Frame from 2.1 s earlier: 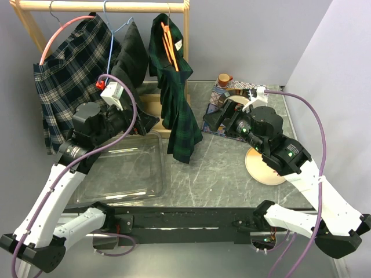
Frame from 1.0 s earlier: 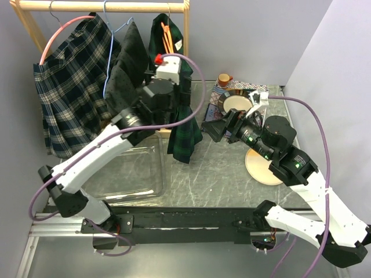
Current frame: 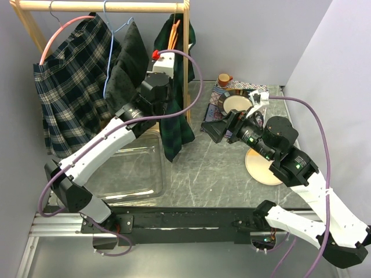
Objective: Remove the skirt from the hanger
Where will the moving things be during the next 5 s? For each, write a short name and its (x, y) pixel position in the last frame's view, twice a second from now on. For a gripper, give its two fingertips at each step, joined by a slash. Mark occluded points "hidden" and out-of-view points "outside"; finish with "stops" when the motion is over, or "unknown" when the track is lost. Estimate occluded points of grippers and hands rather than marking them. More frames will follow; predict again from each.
green plaid skirt: (175, 90) (167, 81) (154, 91) (140, 121) (157, 148) (162, 151) (168, 154) (178, 151) (185, 146) (165, 134) (136, 112)
orange plastic hanger: (173, 41) (166, 33) (145, 46) (139, 79) (172, 104) (178, 110) (188, 109) (206, 105) (222, 92) (237, 71) (265, 97)
robot's left gripper: (164, 78)/(166, 79) (158, 69)/(161, 69) (133, 84)/(136, 84) (117, 123)/(118, 124) (146, 140)/(147, 141) (148, 143)/(150, 144) (148, 131)/(159, 148) (149, 142)/(151, 144) (140, 134)/(140, 134) (108, 105)/(108, 105) (50, 92)/(50, 92)
robot's right gripper: (202, 122)/(218, 119) (204, 122)/(219, 119) (205, 109)/(221, 106) (198, 71)/(211, 64) (170, 71)/(184, 63) (173, 82)/(174, 81) (193, 80)/(193, 80) (222, 68)/(222, 68) (241, 62)/(241, 62) (290, 28)/(290, 28) (305, 20)/(305, 20)

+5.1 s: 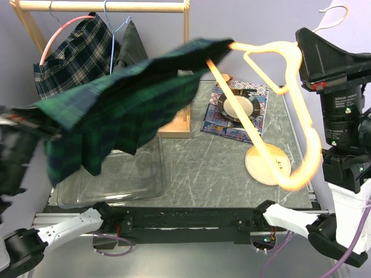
green plaid skirt: (128, 105) (161, 121) (193, 127) (208, 126) (204, 122) (190, 129) (159, 118) (95, 115) (101, 144) (120, 163) (122, 165)
orange plastic hanger: (272, 104) (257, 100) (232, 85) (211, 69) (205, 56) (205, 43) (219, 59) (240, 81) (240, 106) (236, 120) (238, 122)
robot's left gripper: (64, 94)/(64, 94) (101, 99)/(101, 99) (121, 93)/(121, 93) (156, 83)/(156, 83) (161, 92)/(161, 92) (179, 94)/(179, 94) (152, 68)/(152, 68) (38, 49)/(38, 49) (89, 92)/(89, 92) (108, 130)/(111, 129) (93, 150)/(101, 142)
robot's right gripper: (299, 24)/(299, 24) (295, 29)/(295, 29) (308, 31)/(308, 31) (279, 31)/(279, 31) (276, 18)/(276, 18) (270, 13)/(270, 13) (267, 25)/(267, 25) (292, 61)/(292, 61) (278, 87)/(278, 87) (266, 96)/(266, 96) (271, 99)/(271, 99)

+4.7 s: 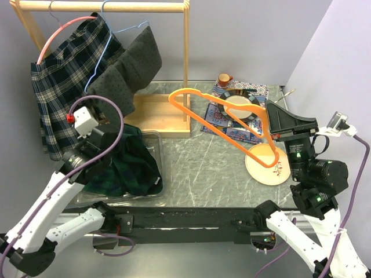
green plaid skirt: (122, 164) (122, 166) (122, 168) (122, 170) (121, 170) (121, 171) (121, 172) (119, 173) (118, 174) (116, 172) (114, 172)
orange plastic hanger: (235, 122) (241, 123) (242, 123) (243, 123) (245, 124) (247, 123) (250, 124) (255, 125) (258, 126) (254, 127) (235, 130)
robot's left gripper: (103, 137)/(105, 135) (84, 162)/(97, 144) (75, 134)/(92, 118) (113, 170)/(121, 162) (102, 144)/(119, 130) (117, 133)/(138, 129) (120, 137)/(129, 136) (114, 140)/(114, 140) (109, 160)/(109, 160) (110, 170)/(116, 161) (89, 144)/(107, 128)
robot's right gripper: (267, 98)/(267, 98) (272, 100)/(272, 100) (276, 101)/(276, 101) (275, 102)/(275, 102) (276, 103)/(276, 103) (281, 103)/(281, 103) (284, 104)/(284, 104) (293, 107)/(293, 107) (297, 108)/(297, 108) (291, 108)/(291, 108) (261, 102)/(261, 102)

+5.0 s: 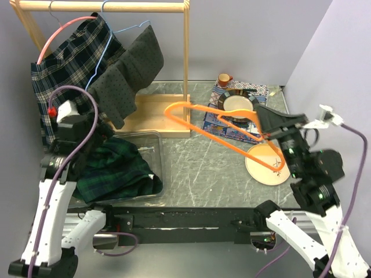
orange plastic hanger: (233, 131) (215, 144) (208, 143) (198, 133) (177, 119) (160, 92) (159, 85) (138, 88) (154, 72) (157, 57) (155, 49)
robot's left gripper: (92, 138)/(111, 125) (137, 118)/(147, 128) (172, 137)/(175, 147) (173, 144)/(174, 145) (154, 130)/(154, 130) (141, 101)/(141, 101) (138, 96)/(138, 96) (120, 108)/(121, 108) (143, 84)/(143, 84) (143, 73)/(143, 73) (143, 66)/(143, 66)
robot's right gripper: (253, 101)/(253, 101) (210, 113)/(210, 113) (206, 111)/(206, 111) (207, 106)/(207, 106) (211, 109)/(222, 102) (236, 110)/(247, 101) (236, 110)/(247, 102) (231, 107)/(243, 99) (229, 107)/(240, 99) (228, 108)/(239, 100) (227, 108)/(237, 101)

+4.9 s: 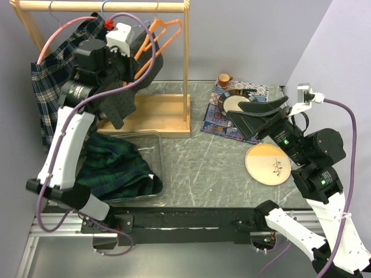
orange plastic hanger: (153, 48) (169, 52) (166, 52) (168, 52) (167, 52) (167, 50) (166, 50) (167, 50) (166, 51) (168, 52) (169, 52)
gray dotted skirt: (125, 75) (125, 75) (125, 75) (125, 75) (125, 75) (130, 69) (125, 67) (121, 70) (119, 87) (115, 103) (108, 122)
light blue wire hanger: (114, 46) (114, 46) (114, 46) (114, 46) (114, 46) (112, 42) (108, 37) (105, 37) (103, 49) (96, 64) (88, 86)
robot's left gripper: (140, 64)/(140, 64) (147, 69)/(160, 73) (116, 68)/(138, 73) (85, 59)/(107, 57) (95, 67)/(111, 67) (109, 69)/(109, 69) (108, 65)/(108, 65) (104, 55)/(104, 55) (99, 65)/(99, 65) (95, 84)/(95, 84) (86, 110)/(86, 110)
robot's right gripper: (226, 108)/(237, 101) (226, 109)/(236, 101) (226, 110)/(236, 103) (224, 113)/(233, 106) (229, 114)/(237, 105) (226, 112)/(235, 104) (225, 112)/(233, 104) (228, 111)/(237, 103) (225, 108)/(233, 98) (175, 108)/(187, 97) (98, 140)/(118, 125)

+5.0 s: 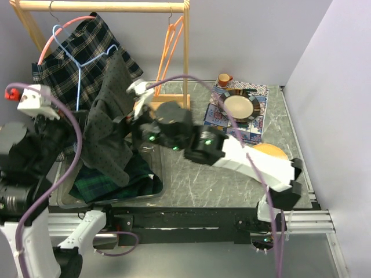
gray dotted skirt: (108, 122) (109, 125) (109, 123) (112, 119) (123, 110) (154, 111) (204, 121) (110, 141) (101, 168) (104, 169) (104, 171)
light blue wire hanger: (88, 86) (90, 89) (91, 88) (88, 87) (80, 87) (59, 82) (35, 77) (21, 71) (25, 64) (40, 66) (56, 69)
robot's left gripper: (86, 109)/(86, 109) (89, 112)/(90, 112) (89, 110)/(89, 110) (88, 109)/(88, 109) (80, 109)/(80, 109) (61, 107)/(61, 107) (47, 103)/(48, 102) (21, 96)/(21, 96) (39, 88)/(39, 88) (51, 88)/(51, 88) (61, 92)/(61, 92)
robot's right gripper: (99, 140)/(118, 124) (87, 153)/(101, 140) (83, 171)/(98, 153) (105, 151)/(105, 151) (149, 103)/(149, 103) (186, 78)/(186, 78) (189, 59)/(189, 59) (102, 114)/(102, 114) (134, 132)/(134, 132) (131, 128)/(131, 128) (118, 166)/(118, 166)

